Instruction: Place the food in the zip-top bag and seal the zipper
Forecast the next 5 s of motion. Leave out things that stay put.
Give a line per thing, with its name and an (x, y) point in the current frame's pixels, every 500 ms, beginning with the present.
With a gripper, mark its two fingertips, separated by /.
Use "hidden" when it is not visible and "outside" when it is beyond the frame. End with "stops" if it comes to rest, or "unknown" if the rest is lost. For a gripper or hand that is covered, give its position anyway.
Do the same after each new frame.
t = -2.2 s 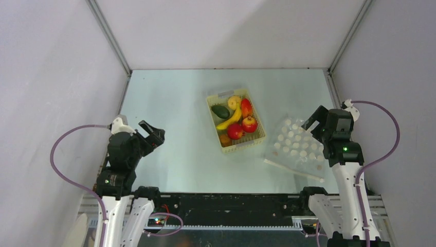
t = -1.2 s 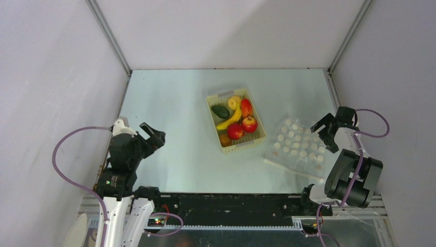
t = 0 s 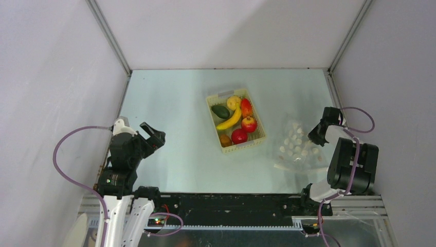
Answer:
clear polka-dot zip-top bag: (300, 145) (287, 142) (270, 143) (249, 150) (238, 154) (230, 152) (222, 144) (217, 140) (218, 139) stops
left gripper: (142, 123)/(164, 134) (150, 125)/(175, 135) (167, 125)/(193, 138) (197, 123)/(218, 142) (215, 128)/(227, 142) (219, 138)/(221, 140) (207, 135)/(209, 137) (201, 132)/(202, 134) (202, 131)/(203, 133) (205, 130)/(206, 133) (205, 132)/(207, 134)
right gripper: (309, 135)/(311, 139) (294, 126)/(297, 131) (274, 123)/(276, 127) (247, 128)/(250, 133) (231, 134)/(236, 139) (235, 131)/(243, 141) (253, 139)/(261, 148) (254, 147)/(265, 155) (250, 144)/(263, 154) (247, 145)/(261, 154) (247, 143)/(255, 149)

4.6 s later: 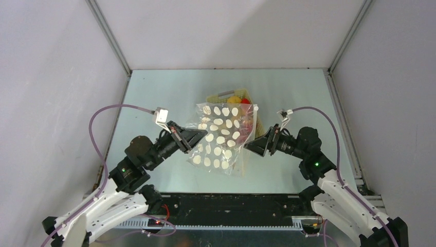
clear polka-dot zip-top bag: (222, 139) (221, 138) (215, 141) (215, 142) (211, 144) (208, 147) (206, 149) (206, 149) (206, 148) (205, 146) (196, 146)
left gripper: (206, 130)/(207, 133) (205, 132)/(207, 135) (197, 136)/(206, 137) (186, 137)/(198, 139) (186, 126)/(209, 141) (193, 121)/(214, 139) (199, 119)/(216, 138) (203, 121)/(215, 142) (205, 126)/(213, 143) (201, 140)/(203, 144) (188, 142)/(190, 145)
right gripper: (245, 146)/(259, 154) (248, 142)/(253, 147) (245, 143)/(245, 147) (233, 142)/(235, 146) (219, 143)/(221, 147) (215, 145)/(217, 148) (212, 146)/(214, 149) (213, 146)/(214, 149) (214, 146)/(216, 148) (218, 143)/(219, 146) (223, 140)/(225, 143)

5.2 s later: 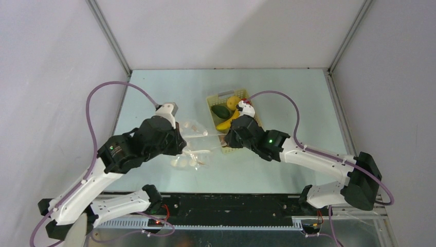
clear polka-dot zip-top bag: (193, 145) (187, 142) (184, 136) (179, 135) (180, 134) (180, 134) (181, 134) (181, 134) (184, 134) (187, 134) (188, 134)
red apple: hidden hidden (239, 136) (239, 136) (239, 136) (240, 137) (240, 137) (239, 135) (233, 125) (222, 123) (206, 125)
left gripper: (183, 142)/(185, 145) (191, 138)/(193, 141) (186, 132)/(189, 134) (184, 132)/(186, 134) (185, 131)/(187, 134) (185, 131)/(187, 134) (186, 132)/(188, 134) (187, 131)/(189, 134) (190, 130)/(192, 132) (194, 128)/(197, 131) (195, 128)/(197, 131)
right gripper: (224, 139)/(225, 142) (209, 139)/(217, 146) (210, 134)/(220, 142) (232, 125)/(242, 133) (235, 132)/(248, 136) (233, 133)/(248, 138) (232, 134)/(248, 138) (231, 131)/(246, 135) (225, 119)/(237, 126) (213, 113)/(226, 122) (197, 115)/(213, 123)

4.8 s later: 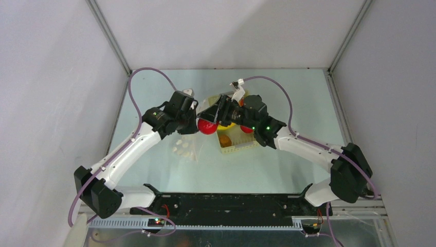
clear polka-dot zip-top bag: (189, 134) (187, 134) (189, 135) (197, 134) (200, 136) (201, 137) (201, 138) (200, 140) (201, 142) (203, 145) (203, 147)
red apple: (207, 125) (205, 124) (212, 126) (221, 129) (217, 127) (213, 125) (212, 125) (217, 131) (218, 132) (216, 129) (216, 128)
left gripper: (196, 128)/(198, 131) (194, 129)/(196, 132) (198, 128)/(200, 131) (202, 128)/(204, 130) (203, 130)/(205, 132) (204, 132)/(206, 134) (204, 132)/(206, 134) stops
right gripper: (198, 115)/(213, 123) (195, 113)/(211, 122) (203, 116)/(218, 124) (212, 119)/(225, 127) (208, 116)/(222, 125) (203, 113)/(218, 123) (203, 114)/(218, 124) (207, 121)/(220, 130) (208, 124)/(221, 132) (206, 122)/(221, 128) (205, 122)/(221, 128)

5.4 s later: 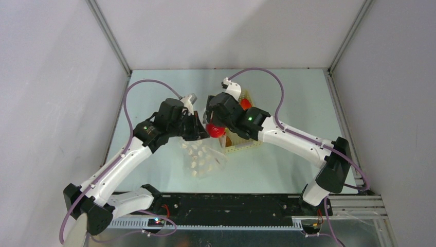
clear polka-dot zip-top bag: (204, 148) (202, 148) (202, 145) (198, 135) (190, 126) (183, 129) (186, 132) stops
red apple: (216, 128) (209, 139) (203, 145) (199, 138) (191, 132) (180, 142) (182, 144) stops
red pomegranate: hidden hidden hidden hidden (248, 126) (248, 126) (248, 126) (246, 125) (245, 123) (232, 117) (205, 119)
left gripper: (207, 134)/(209, 137) (206, 135)/(208, 138) (206, 133)/(208, 136) (198, 127)/(199, 130) (184, 121)/(185, 124) (179, 122)/(180, 124) (190, 123)/(191, 126) (193, 123)/(194, 126) stops
right gripper: (205, 121)/(221, 127) (203, 124)/(218, 130) (205, 124)/(216, 130) (218, 120)/(228, 126) (231, 120)/(245, 124) (236, 125)/(253, 128) (236, 128)/(254, 129) (236, 127)/(253, 127) (236, 124)/(251, 125) (225, 118)/(238, 121) (198, 119)/(210, 124)

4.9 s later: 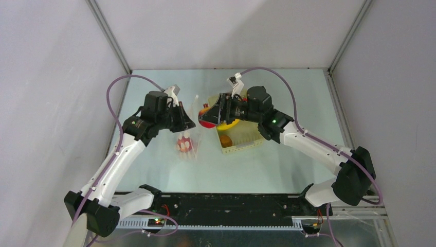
red pomegranate: (207, 118) (198, 123) (206, 125) (205, 125) (204, 130) (200, 142) (199, 139) stops
left gripper: (194, 123)/(196, 126) (193, 123)/(194, 126) (194, 124)/(195, 126) (194, 124)/(195, 127) (193, 124)/(195, 126) (191, 123)/(193, 125) stops
right gripper: (200, 118)/(212, 123) (191, 122)/(203, 126) (196, 125)/(209, 130) (197, 129)/(210, 130) (198, 131)/(211, 131) (202, 132)/(215, 133) (214, 128)/(227, 129) (210, 120)/(220, 128) (231, 117)/(241, 121) (237, 118)/(250, 120) (237, 115)/(251, 117)

